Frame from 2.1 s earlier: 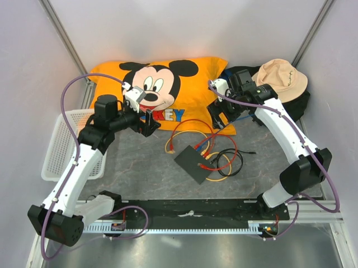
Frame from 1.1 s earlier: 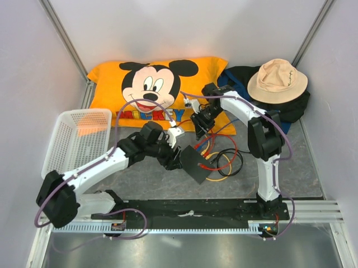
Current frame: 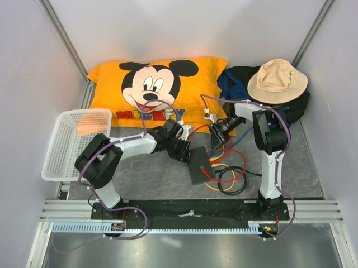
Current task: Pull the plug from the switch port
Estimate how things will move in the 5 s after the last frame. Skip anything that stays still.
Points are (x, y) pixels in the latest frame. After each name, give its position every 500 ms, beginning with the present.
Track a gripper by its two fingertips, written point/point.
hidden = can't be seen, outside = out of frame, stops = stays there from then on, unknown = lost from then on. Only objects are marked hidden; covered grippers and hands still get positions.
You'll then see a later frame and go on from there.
red ethernet cable: (225, 165) (223, 169) (223, 169) (223, 169) (223, 169) (223, 169) (223, 169) (225, 167) (232, 166) (241, 164) (246, 152)
red ethernet cable: (210, 141) (215, 143) (215, 143) (215, 143) (215, 143) (215, 143) (215, 143) (218, 142) (224, 141) (232, 140) (242, 136)
blue ethernet cable: (248, 132) (249, 135) (249, 135) (249, 135) (249, 135) (249, 135) (250, 135) (253, 136) (258, 139) (262, 142) (262, 142)
yellow ethernet cable: (204, 144) (208, 145) (208, 145) (208, 145) (208, 145) (208, 145) (208, 145) (210, 145) (214, 145) stops
coiled black power cable: (233, 180) (226, 185) (226, 185) (226, 185) (226, 185) (227, 185) (227, 185) (228, 184) stops
robot's left gripper: (186, 160)/(189, 161) (183, 142)/(191, 146) (197, 155)/(197, 155) (200, 157)/(200, 157) (200, 157)/(200, 157) (200, 157)/(200, 157) (200, 157)/(200, 157) (202, 154)/(202, 154) (204, 153)/(204, 153) stops
robot's right gripper: (210, 152)/(212, 151) (207, 154)/(211, 156) (210, 147)/(214, 148) (210, 147)/(214, 149) (210, 152)/(213, 153) (210, 153)/(212, 154) (212, 153)/(212, 153) (215, 150)/(215, 150) (220, 150)/(220, 150) (235, 154)/(235, 154) (238, 134)/(238, 134)

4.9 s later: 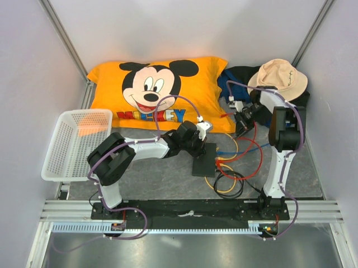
red ethernet cable: (243, 156) (267, 134) (277, 141) (275, 145) (272, 147) stops
red ethernet cable: (239, 136) (254, 140) (254, 142) (241, 140) (239, 139) stops
robot's left gripper: (204, 152)/(204, 152) (203, 151)/(203, 151) (203, 151)/(203, 151) (203, 151)/(203, 151) (203, 150)/(203, 150) (201, 148)/(201, 148) (191, 141)/(191, 141) (195, 153)/(195, 153) (201, 150)/(201, 150) stops
robot's right gripper: (236, 138)/(236, 138) (267, 116)/(267, 116) (286, 126)/(286, 126) (289, 135)/(289, 135) (281, 129)/(296, 123) (228, 127)/(234, 124) (216, 141)/(219, 140) (214, 148)/(216, 148) (214, 151)/(215, 152) stops

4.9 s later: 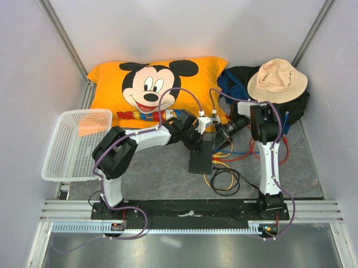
red ethernet cable: (272, 147) (272, 147) (272, 147) (272, 147) (272, 147) (274, 145) (285, 146) (292, 149) stops
red ethernet cable: (238, 139) (238, 139) (238, 139) (238, 139) (240, 138) (240, 138) (249, 141) (254, 143) (254, 144) (251, 143) (251, 143)
blue ethernet cable: (261, 142) (261, 142) (261, 142) (261, 142) (265, 143) (272, 140) (285, 140) (291, 143) stops
robot's left gripper: (202, 150)/(202, 150) (202, 150)/(202, 150) (202, 150)/(202, 150) (202, 149)/(202, 149) (203, 147)/(203, 147) (204, 145)/(204, 145) (204, 145)/(204, 145) (206, 143)/(206, 143) (206, 142)/(206, 142) (206, 142)/(206, 142) (195, 144)/(195, 144)
robot's right gripper: (213, 150)/(214, 151) (213, 150)/(215, 151) (214, 150)/(215, 152) (215, 150)/(215, 150) (226, 149)/(226, 149) (234, 132)/(234, 132) (258, 128)/(258, 128) (268, 138)/(268, 138) (265, 136)/(274, 137) (247, 126)/(257, 126) (222, 140)/(226, 141)

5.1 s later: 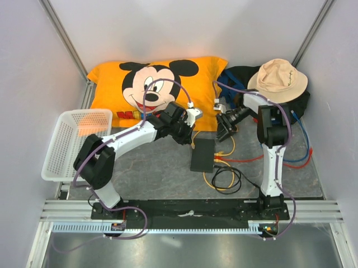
robot's left gripper: (191, 142)/(191, 142) (186, 142)/(186, 142) (195, 153)/(195, 153) (192, 161)/(192, 161) (194, 158)/(194, 158) stops
robot's right gripper: (216, 141)/(220, 141) (196, 140)/(200, 139) (216, 142)/(221, 141) (216, 147)/(220, 147) (211, 151)/(215, 152) (210, 161)/(212, 163) (211, 156)/(214, 158) stops

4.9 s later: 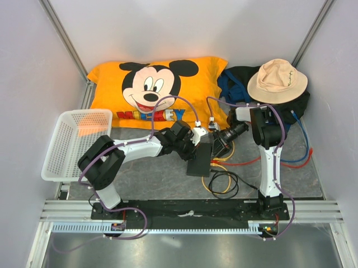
yellow ethernet cable: (215, 146) (216, 145) (221, 142) (228, 134) (248, 115) (274, 135) (286, 143) (289, 147) stops
robot's right gripper: (212, 158)/(213, 159) (213, 157)/(213, 157) (221, 155)/(221, 155) (225, 148)/(225, 148) (235, 118)/(235, 118) (264, 143)/(264, 143) (279, 152)/(279, 152) (269, 149)/(282, 149) (239, 142)/(247, 139) (225, 157)/(228, 158) (214, 160)/(217, 162)

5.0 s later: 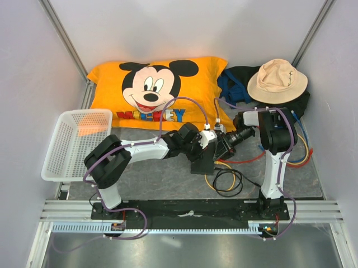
black network switch: (203, 157) (203, 157) (203, 157) (203, 157) (203, 157) (203, 157) (203, 157) (203, 157) (204, 157) (210, 155) (211, 153)
red ethernet cable: (249, 144) (249, 144) (249, 144) (249, 144) (249, 144) (249, 144) (249, 144) (250, 144) (251, 142) (253, 140) (254, 138)
yellow ethernet cable: (220, 175) (220, 175) (220, 175) (220, 175) (220, 175) (220, 175) (220, 175) (220, 175) (222, 173) (227, 170) (229, 168)
coiled black power cable: (230, 182) (230, 182) (230, 182) (230, 182) (230, 182) (230, 182) (230, 182) (230, 182) (232, 180) (239, 175) (242, 171)
robot's right gripper: (214, 160)/(217, 162) (212, 160)/(215, 162) (214, 159)/(216, 161) (215, 158)/(217, 161) (216, 158)/(218, 160) (216, 159)/(218, 161) (216, 159)/(217, 160) (216, 159)/(216, 159) (217, 157)/(217, 157) (223, 153)/(223, 153) (224, 151)/(224, 151)

